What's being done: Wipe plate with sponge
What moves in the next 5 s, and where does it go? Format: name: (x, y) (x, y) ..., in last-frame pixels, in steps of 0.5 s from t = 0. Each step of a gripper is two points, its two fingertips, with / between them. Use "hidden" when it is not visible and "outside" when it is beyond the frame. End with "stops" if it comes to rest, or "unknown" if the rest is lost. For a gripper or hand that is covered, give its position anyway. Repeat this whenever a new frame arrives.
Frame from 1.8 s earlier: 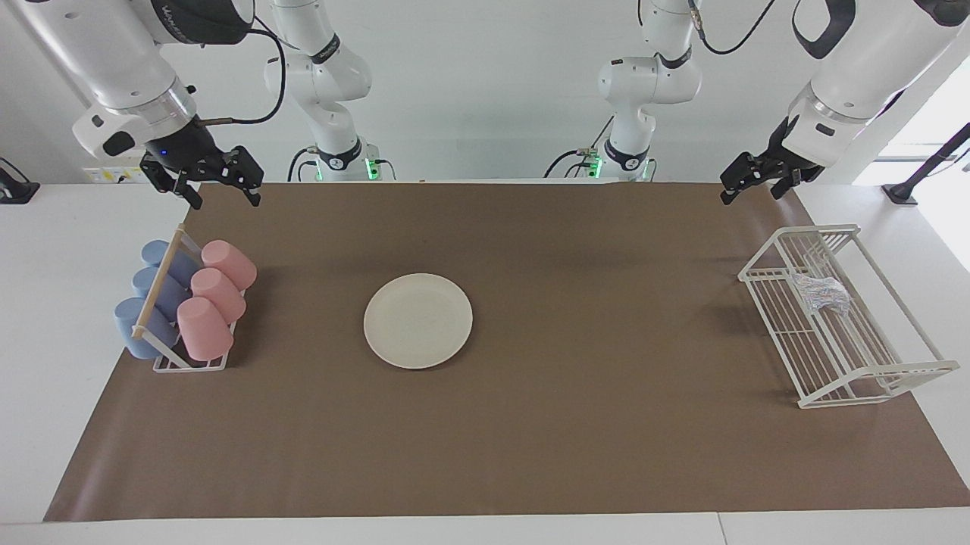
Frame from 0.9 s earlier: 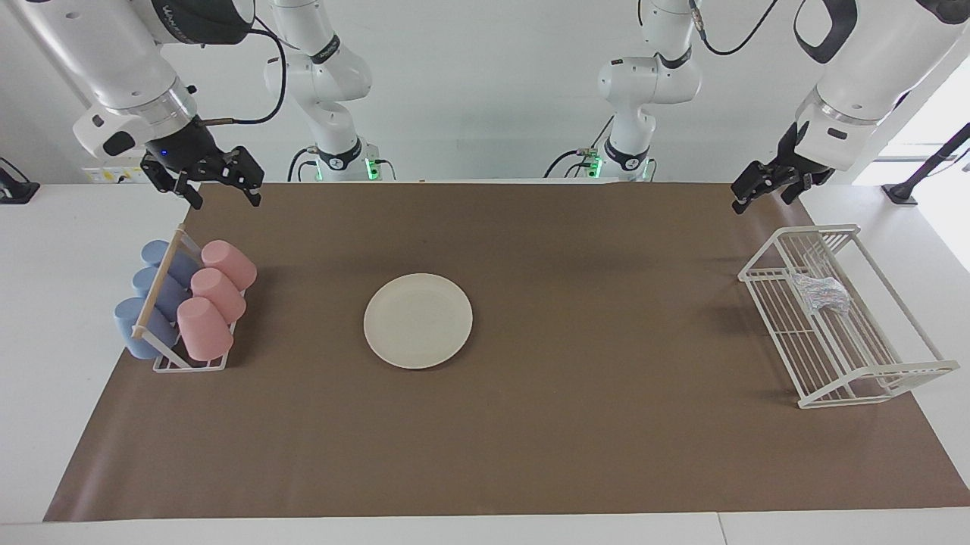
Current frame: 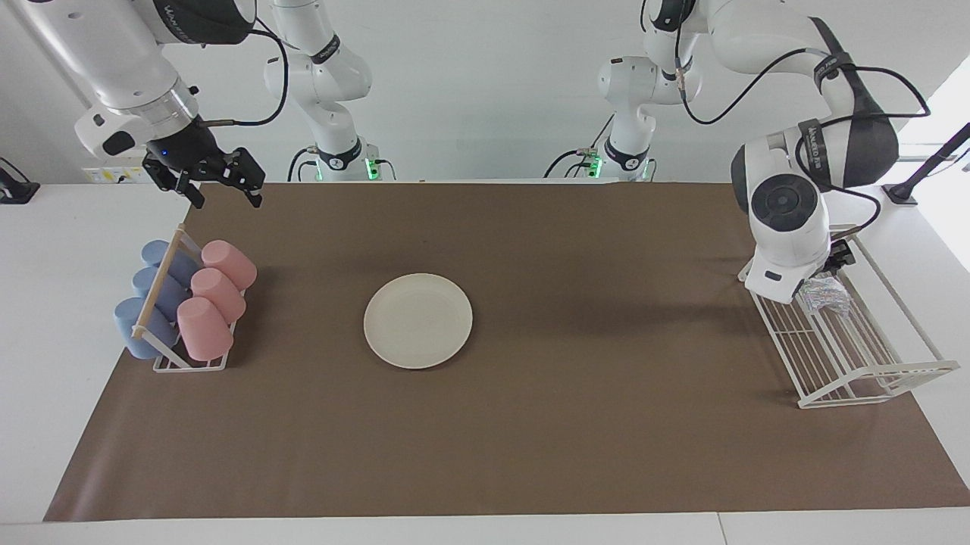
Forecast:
silver mesh sponge: (821, 294) (821, 294) (822, 294) (824, 295) (814, 287) (730, 241) (667, 213) (606, 185) (558, 161) (541, 148) (540, 147)
robot's left gripper: (779, 287)/(833, 270) (787, 310)/(840, 297) (791, 308)/(841, 296) (816, 303)/(820, 302) (811, 296)/(814, 295) (743, 249)/(746, 248) (694, 216)/(695, 216) (627, 189)/(627, 190) (577, 168)/(577, 170) (557, 155)/(557, 158) (555, 154)/(555, 156)
robot's right gripper: (203, 204)/(257, 204) (204, 203)/(257, 205) (209, 199)/(258, 209) (217, 195)/(257, 214) (252, 187)/(275, 217) (307, 171)/(313, 210) (403, 146)/(406, 185) (459, 136)/(459, 171) (501, 134)/(504, 165) (523, 135)/(529, 163) (529, 137)/(537, 164)

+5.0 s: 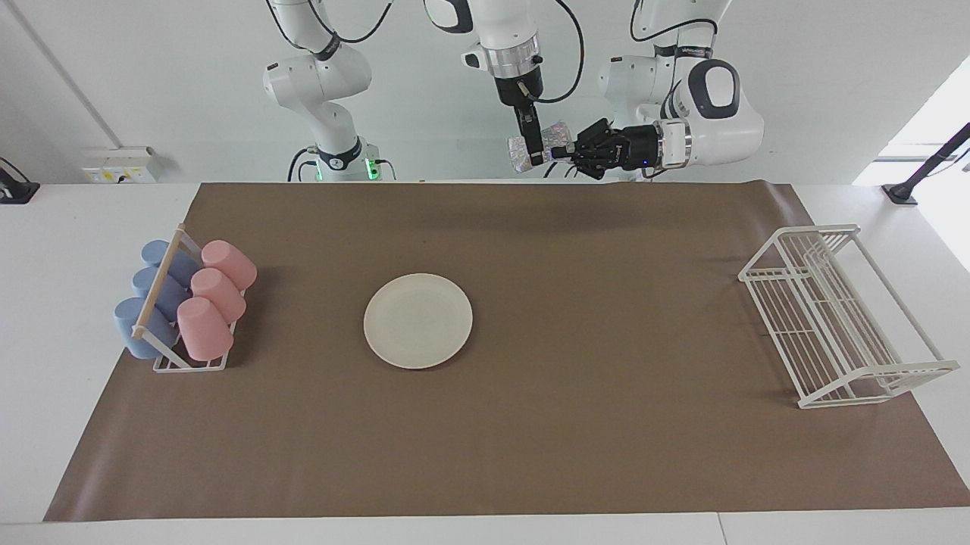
silver mesh sponge: (540, 147) (539, 146) (534, 149) (517, 177) (476, 260) (452, 290) (428, 302) (412, 310) (427, 308) (433, 311) (417, 318)
robot's left gripper: (555, 154)/(555, 156) (554, 151)/(554, 153) (553, 147)/(553, 154) (562, 134)/(562, 168) (574, 147)/(583, 177) (591, 175)/(613, 200) (619, 204)/(651, 218) (635, 212)/(669, 218) stops
robot's right gripper: (529, 137)/(537, 164) (533, 149)/(539, 161) (535, 154)/(536, 158) (513, 179)/(514, 182) (472, 280)/(473, 283) (452, 298)/(454, 301) (435, 307)/(437, 309) (407, 319)/(409, 322) (428, 316)/(430, 319) (438, 315)/(439, 318) (409, 328)/(411, 330)

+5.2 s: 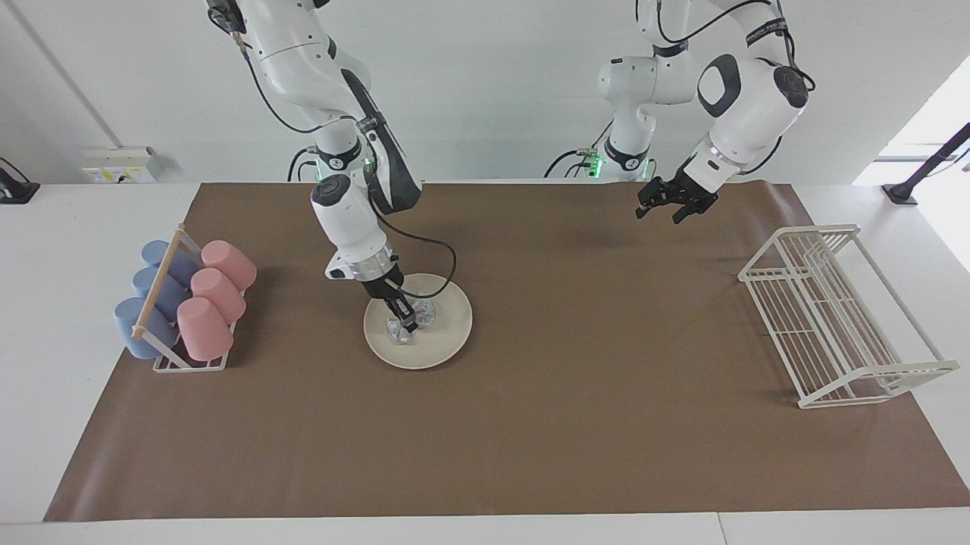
silver mesh sponge: (411, 321) (448, 303) (455, 297) (454, 259) (459, 191) (486, 162) stops
robot's left gripper: (640, 216)/(674, 221) (641, 217)/(675, 222) (647, 223)/(682, 227) (646, 226)/(679, 228) (614, 211)/(630, 220) (580, 178)/(583, 195) (540, 155)/(544, 174) (515, 156)/(520, 166) (513, 159)/(513, 159) stops
robot's right gripper: (409, 328)/(411, 330) (449, 310)/(451, 313) (451, 309)/(453, 312) (452, 278)/(454, 281) (453, 183)/(455, 187) (488, 165)/(490, 168) (487, 167)/(488, 171) (487, 167)/(488, 171) (484, 169)/(486, 172) (475, 168)/(481, 180) (376, 178)/(408, 203)

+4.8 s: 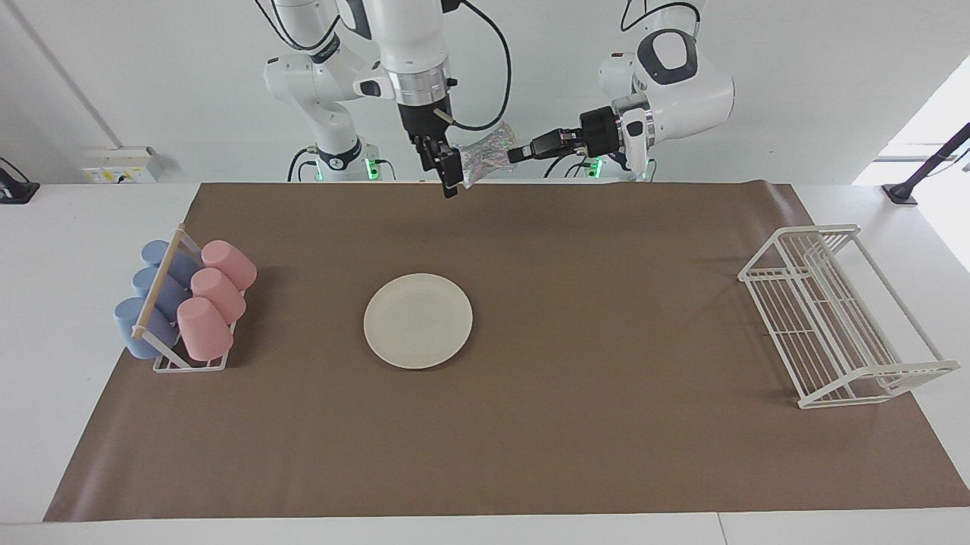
silver mesh sponge: (487, 154) (492, 164) (521, 191) (564, 207) (627, 216) (696, 221) (770, 226) (813, 255) (822, 278) stops
robot's left gripper: (512, 156)/(512, 156) (519, 167)/(520, 167) (543, 191)/(544, 191) (577, 206)/(578, 206) (627, 220)/(629, 219) (693, 216)/(695, 215) (763, 219)/(764, 217) (803, 260)/(805, 259) (812, 284)/(813, 283) (804, 290)/(806, 289) (786, 301)/(818, 279)
robot's right gripper: (428, 172)/(449, 196) (319, 193)/(361, 211) (253, 209)/(305, 214) (202, 211)/(257, 210) stops

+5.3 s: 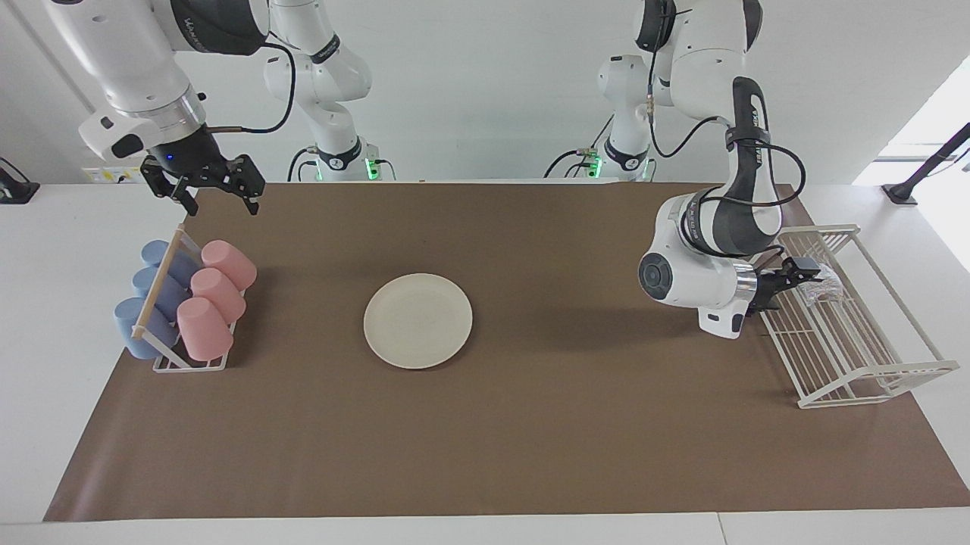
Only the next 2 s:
robot's left gripper: (779, 303)/(819, 276) (764, 286)/(809, 257) (750, 229)/(793, 208) (723, 209)/(765, 197) (723, 193)/(765, 181)

